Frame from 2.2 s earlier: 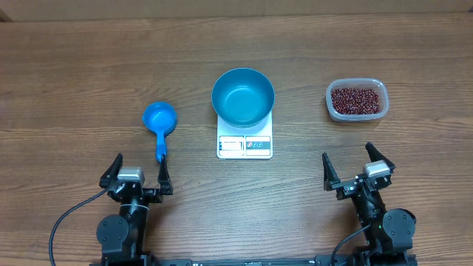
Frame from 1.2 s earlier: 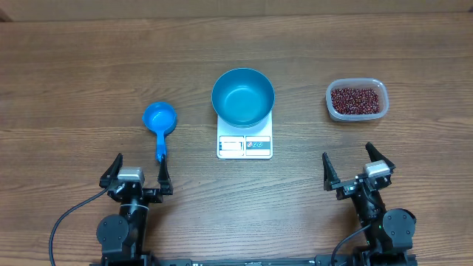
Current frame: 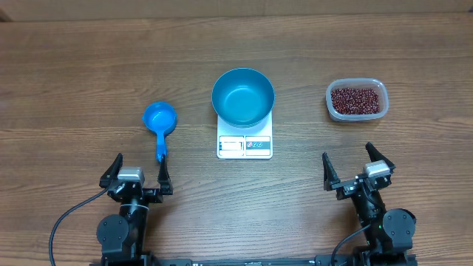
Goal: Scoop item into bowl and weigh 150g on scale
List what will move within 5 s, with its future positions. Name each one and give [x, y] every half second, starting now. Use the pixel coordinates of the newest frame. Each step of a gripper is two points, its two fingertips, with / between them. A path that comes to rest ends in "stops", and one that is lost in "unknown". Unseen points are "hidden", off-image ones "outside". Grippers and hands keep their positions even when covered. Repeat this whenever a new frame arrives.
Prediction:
robot's left gripper: [123, 155]/[163, 156] [123, 155]/[163, 156] [123, 155]/[163, 156] [121, 159]/[161, 158] [109, 156]/[152, 154] [105, 136]/[148, 134] [107, 126]/[149, 123] [111, 118]/[151, 115] [114, 124]/[150, 121] [121, 124]/[155, 121] [123, 123]/[156, 120]

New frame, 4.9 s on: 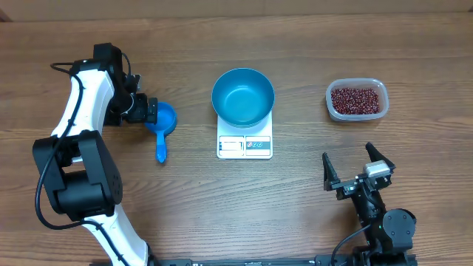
blue measuring scoop: [160, 127] [160, 127] [160, 127] [159, 127] [158, 127] [156, 123] [152, 113] [149, 104] [147, 94] [168, 99] [186, 103]
robot's left gripper: [123, 123]/[156, 121] [124, 118]/[157, 115] [125, 115]/[157, 112] [130, 123]/[161, 120] [137, 122]/[154, 121] [145, 121]/[146, 121] [146, 122]/[146, 122] [139, 106]/[139, 106] [128, 85]/[128, 85] [149, 111]/[149, 111] [185, 122]/[185, 122]

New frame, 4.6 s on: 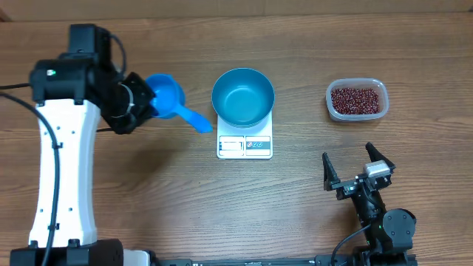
blue measuring scoop: [173, 100] [189, 103] [205, 106] [215, 107] [217, 103] [223, 98] [231, 97] [234, 97] [237, 97] stops
robot's left gripper: [157, 112]/[157, 112] [191, 124]/[192, 124] [195, 125]/[195, 125] [195, 125]/[195, 125] [198, 125]/[198, 124] [203, 118]/[203, 118] [213, 118]/[213, 118] [222, 120]/[222, 120] stops
robot's right gripper: [326, 154]/[366, 144] [326, 154]/[366, 144] [330, 154]/[369, 145] [326, 131]/[362, 121] [293, 105]/[301, 96] [273, 95]/[278, 105] [253, 94]/[260, 103] [257, 93]/[261, 97] stops

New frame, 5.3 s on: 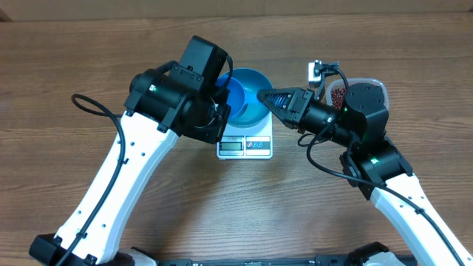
blue measuring scoop: [239, 98] [239, 98] [239, 98] [245, 97] [283, 98] [320, 99] [353, 103] [368, 108] [374, 110] stops
robot's left gripper: [224, 119]/[224, 119] [224, 120]/[225, 118] [221, 137]/[231, 94] [220, 135]/[233, 92] [203, 130]/[227, 90] [191, 118]/[233, 102] [198, 108]/[241, 105] [239, 122]/[241, 122] [233, 136]/[265, 154] [242, 144]/[268, 160] [248, 151]/[248, 151]
robot's right gripper: [261, 94]/[261, 95] [261, 95]/[261, 95] [261, 95]/[261, 95] [267, 93]/[267, 94] [294, 87]/[294, 87] [321, 94]/[321, 94] [370, 100]/[370, 100] [377, 102]/[377, 102] stops

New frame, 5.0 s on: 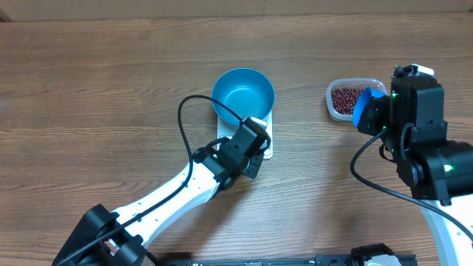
robot's left gripper: [248, 151]/[248, 151] [252, 146]/[252, 146] [257, 147]/[257, 147] [259, 148]/[259, 148] [256, 145]/[257, 145] [251, 142]/[252, 142] stops

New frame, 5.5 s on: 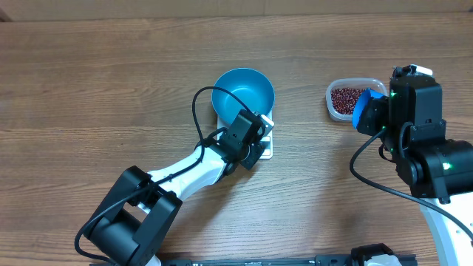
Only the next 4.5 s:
robot's left gripper: [252, 144]/[252, 144] [252, 144]/[252, 144] [251, 143]/[251, 143] [251, 143]/[251, 143] [251, 144]/[251, 144] [252, 147]/[252, 147] [247, 144]/[248, 145] [226, 141]/[254, 164] [213, 141]/[245, 166] [211, 140]/[243, 165]

